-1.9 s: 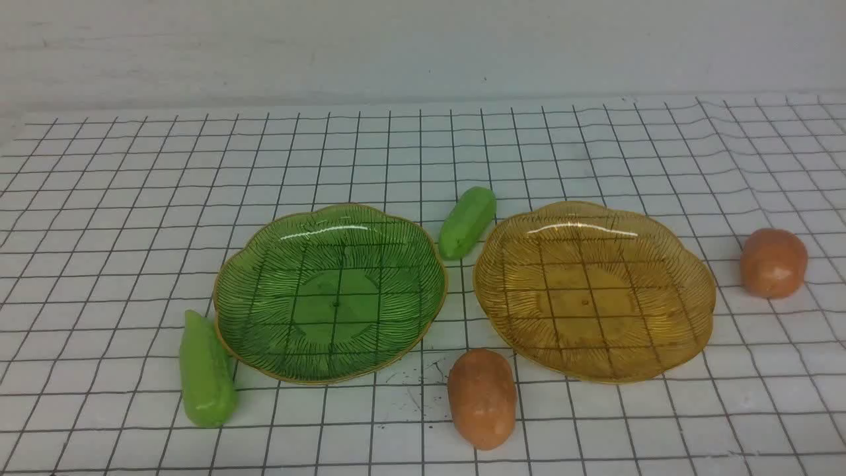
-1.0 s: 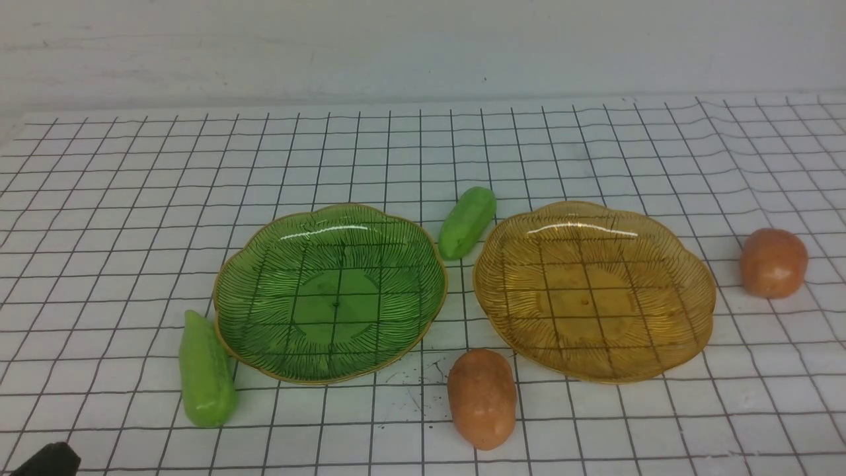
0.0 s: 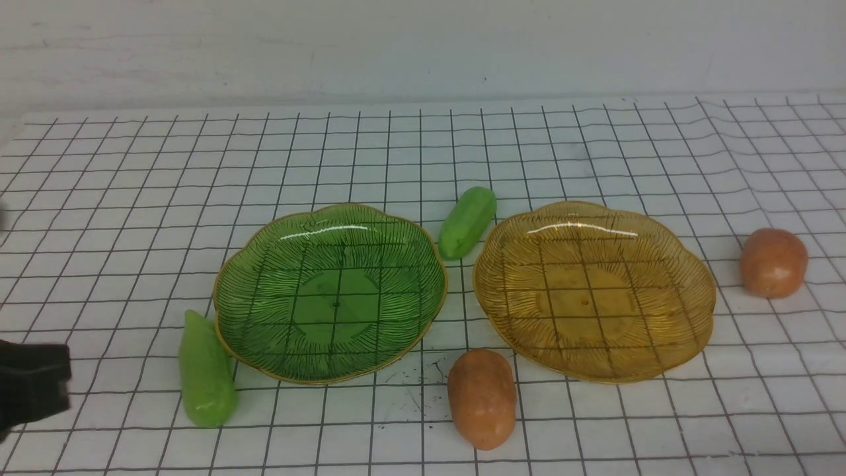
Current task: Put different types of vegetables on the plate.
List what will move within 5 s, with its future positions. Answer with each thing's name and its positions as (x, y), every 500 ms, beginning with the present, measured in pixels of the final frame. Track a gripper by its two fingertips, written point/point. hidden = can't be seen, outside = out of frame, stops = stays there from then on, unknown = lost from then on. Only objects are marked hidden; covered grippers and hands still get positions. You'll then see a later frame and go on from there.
green cucumber: (206, 372) (206, 372) (206, 372) (201, 374) (190, 350) (243, 229) (302, 263) (349, 295) (341, 300) stops
brown potato: (482, 398) (482, 398) (482, 398) (482, 398) (482, 398) (482, 398) (482, 398) (482, 398) (485, 399) (487, 400) (530, 340)
robot's left gripper: (58, 357)/(58, 357) (129, 384)/(130, 384) (162, 376)/(212, 374) (177, 396)/(234, 395) (136, 406)/(184, 404) (228, 265)/(272, 278) (248, 297)/(309, 311) (263, 321)/(265, 321) (168, 364)/(168, 364) (121, 366)/(121, 366) (115, 366)/(115, 366)
robot's right gripper: outside outside (845, 427)/outside (830, 436)/(831, 436) (830, 436)/(831, 436) (812, 423)/(812, 423) (762, 376)/(763, 376) (556, 418)/(570, 414) (458, 382)/(526, 369) (453, 397)/(509, 387) (508, 304)/(567, 292)

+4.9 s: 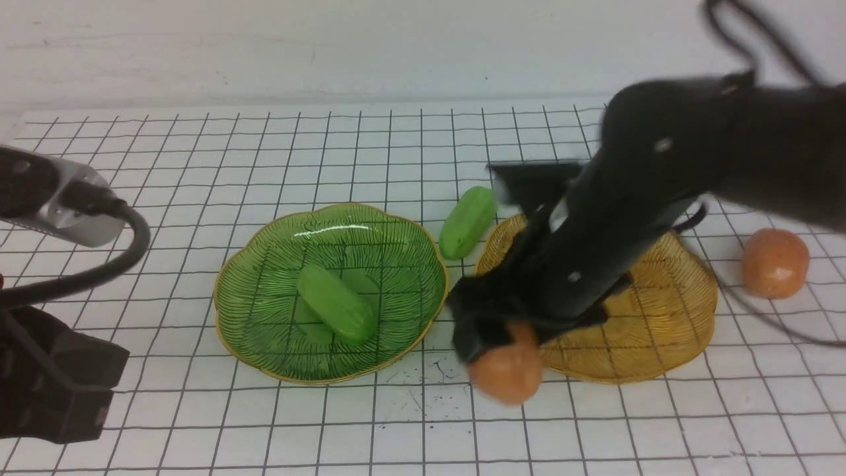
brown potato: (502, 356) (642, 278) (633, 283) (621, 295) (609, 299) (603, 304) (613, 296) (606, 302) (600, 305) stops
brown potato: (773, 263) (773, 263) (773, 263) (773, 263) (773, 263) (743, 196) (645, 200) (640, 233) (636, 259) stops
robot's left gripper: (113, 364)/(113, 364) (153, 325)/(153, 325) (222, 320)/(222, 320) (222, 329)/(222, 329) (219, 344)/(219, 344) (223, 325)/(223, 325) (246, 298)/(246, 298) (260, 301)/(260, 301) (378, 183)/(378, 183) (465, 171)/(472, 175) (457, 195)/(490, 212)
robot's right gripper: (468, 347)/(525, 334) (610, 268)/(667, 272) (625, 243)/(697, 239) (788, 200)/outside (751, 244)/(814, 263) (719, 188)/(768, 204) (622, 192)/(665, 198) (622, 194)/(673, 203) (790, 3)/(799, 4) outside outside

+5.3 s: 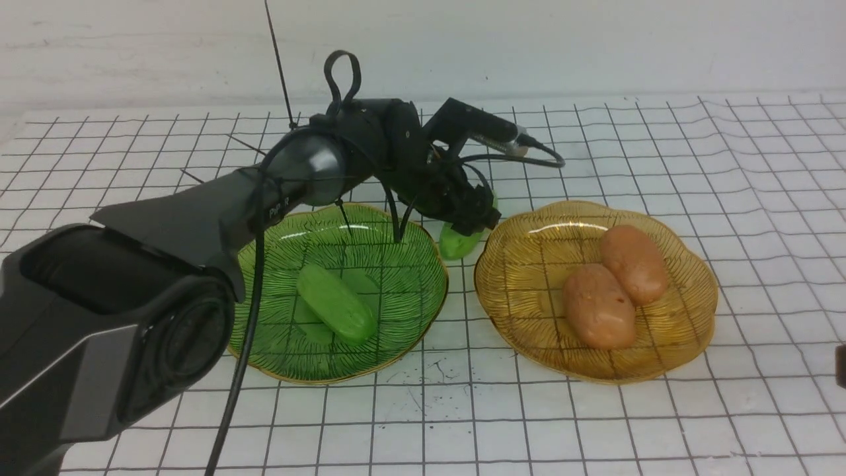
green cucumber: (467, 222) (468, 213) (428, 100) (313, 166) (266, 248) (279, 279) (291, 310) (286, 319) stops
robot's left gripper: (453, 208)/(486, 225) (456, 218)/(481, 231) (405, 128)/(435, 145) (269, 178)/(306, 189) (255, 292)/(290, 295) (247, 313)/(301, 314) (224, 282)/(226, 282) (143, 170)/(143, 170) outside outside (28, 412)/(28, 412)
robot's right gripper: outside outside (845, 362)/(845, 362) (841, 365)/(841, 365) (841, 361)/(841, 361) (840, 368)/(840, 368) outside outside outside outside outside

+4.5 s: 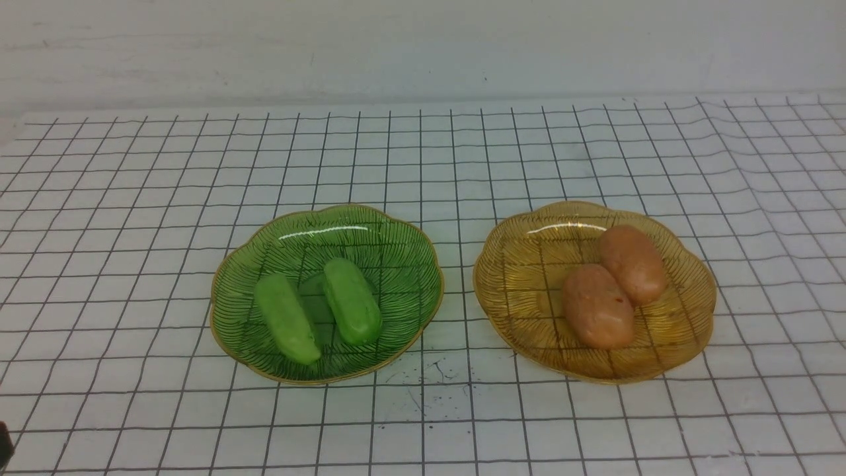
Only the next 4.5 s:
robot's left gripper: outside (28, 412)/(28, 412) outside stops

